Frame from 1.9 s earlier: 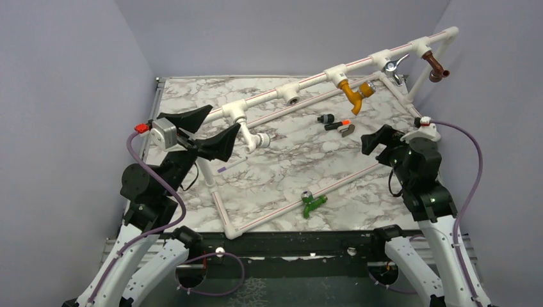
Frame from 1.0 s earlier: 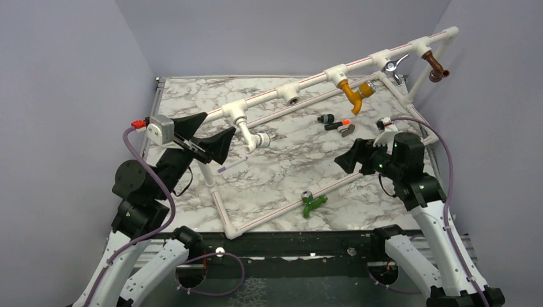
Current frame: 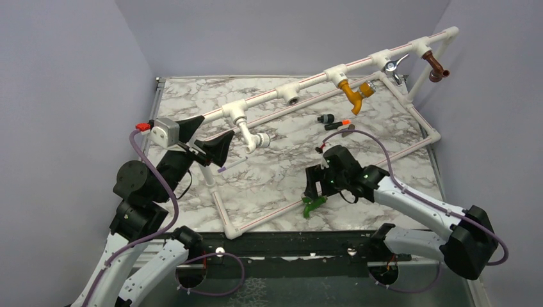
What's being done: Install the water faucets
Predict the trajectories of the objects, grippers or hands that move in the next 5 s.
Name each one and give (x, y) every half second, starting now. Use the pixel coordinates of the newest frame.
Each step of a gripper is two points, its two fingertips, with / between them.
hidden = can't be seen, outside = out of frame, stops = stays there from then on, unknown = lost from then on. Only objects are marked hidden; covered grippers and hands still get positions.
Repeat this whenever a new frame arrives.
green faucet with chrome knob: (312, 204) (312, 204) (312, 204) (312, 204) (309, 199) (299, 194) (287, 202) (277, 210) (270, 215) stops
robot's left gripper: (204, 114)/(231, 129) (203, 115)/(231, 129) (203, 116)/(231, 130) (203, 116)/(231, 130) (204, 118)/(231, 132) (205, 132)/(230, 143) (220, 162)/(238, 171) (247, 187)/(258, 192) (257, 199)/(262, 205) (258, 204)/(261, 209) (260, 207)/(261, 210)
robot's right gripper: (306, 193)/(324, 187) (299, 197)/(316, 189) (299, 198)/(313, 191) (302, 198)/(310, 194) (301, 192)/(309, 188) (291, 191)/(296, 183) (287, 206)/(286, 194) (285, 224)/(278, 212) (279, 225)/(269, 215) (281, 227)/(271, 218) (280, 228)/(270, 219)

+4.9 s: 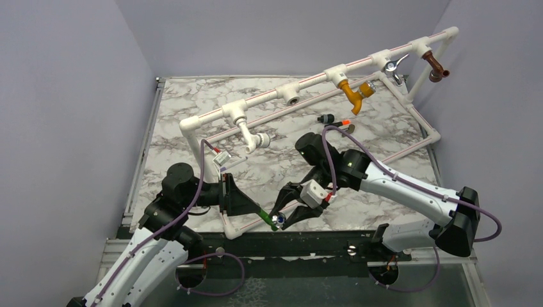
green faucet with chrome knob: (269, 218) (268, 219) (268, 220) (268, 216) (265, 203) (259, 188) (258, 185) (257, 183) (257, 183) (257, 182) (264, 183)
robot's left gripper: (259, 206)/(261, 209) (260, 209)/(261, 210) (260, 209)/(261, 211) (259, 208)/(259, 210) (252, 193)/(253, 195) (246, 184)/(247, 185) (244, 182)/(244, 182) stops
robot's right gripper: (281, 228)/(271, 219) (280, 229)/(270, 220) (286, 233)/(270, 216) (289, 227)/(280, 203) (291, 219)/(291, 192) (281, 208)/(283, 179) (266, 200)/(265, 177) (263, 196)/(262, 182) (261, 194)/(261, 182) (261, 189)/(261, 184) (268, 190)/(268, 184)

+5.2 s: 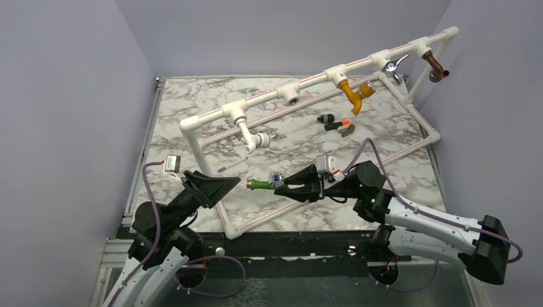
green faucet with chrome knob: (269, 183) (288, 165) (311, 146) (311, 130) (308, 117) (306, 112) stops
robot's left gripper: (239, 177)/(238, 180) (226, 157)/(234, 166) (213, 118)/(233, 128) (196, 92)/(223, 96) (191, 88)/(219, 90) stops
robot's right gripper: (274, 189)/(274, 183) (294, 173)/(296, 168) (314, 155)/(318, 151) (317, 138)/(322, 134) (309, 127)/(313, 123) (309, 120)/(314, 116) (306, 122)/(311, 118) (304, 127)/(309, 123) (307, 125)/(312, 121) stops

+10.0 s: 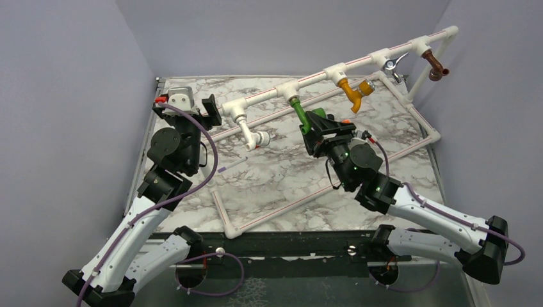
robot's right gripper: (309, 112)/(303, 123) (315, 112)/(311, 126) (329, 122)/(331, 130) (330, 131)/(348, 124) (325, 142)/(349, 120) (311, 141)/(323, 120) (303, 129)/(312, 113) (303, 121)/(309, 110) (305, 117)/(306, 115) (302, 119)/(307, 114) (300, 119)/(307, 113)

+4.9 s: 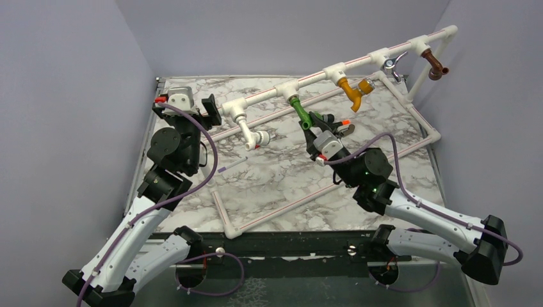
robot's right gripper: (301, 119)/(307, 113) (299, 118)/(307, 113) (299, 116)/(304, 116) (298, 114)/(301, 118) (301, 114)/(301, 120) (302, 112)/(302, 120) (309, 107)/(310, 118) (324, 112)/(336, 114) (324, 128)/(346, 109) (315, 138)/(325, 115) (304, 128)/(306, 114)

